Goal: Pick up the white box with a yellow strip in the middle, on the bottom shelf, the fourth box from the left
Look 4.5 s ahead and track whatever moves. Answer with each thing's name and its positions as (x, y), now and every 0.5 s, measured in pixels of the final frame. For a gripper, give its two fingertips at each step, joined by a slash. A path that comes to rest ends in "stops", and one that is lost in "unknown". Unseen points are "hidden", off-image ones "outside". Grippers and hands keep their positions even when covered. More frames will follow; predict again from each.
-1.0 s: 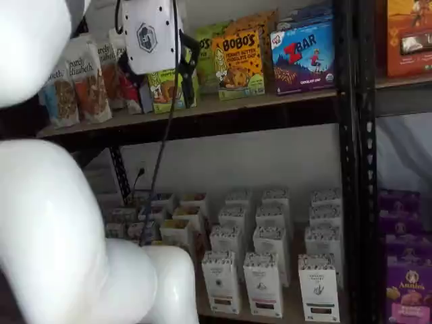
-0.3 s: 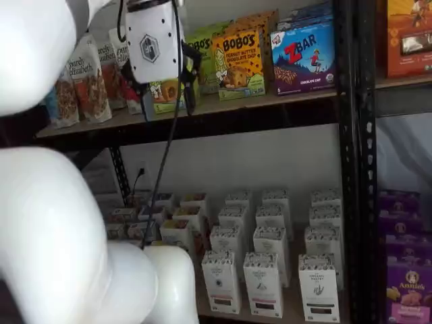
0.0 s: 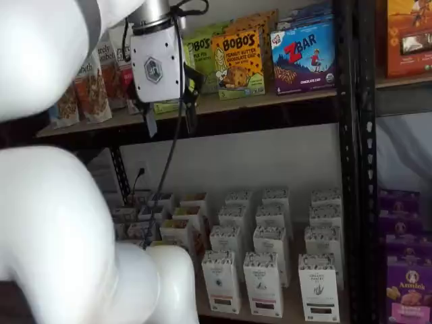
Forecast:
gripper: (155, 131)/(192, 127) (164, 154)/(198, 149) (162, 173)/(194, 172) (162, 189)/(191, 188) (168, 200)/(195, 198) (172, 216)/(198, 215) (178, 231)/(203, 231) (184, 240)/(208, 241) (191, 244)/(215, 244) (201, 244)/(225, 245)

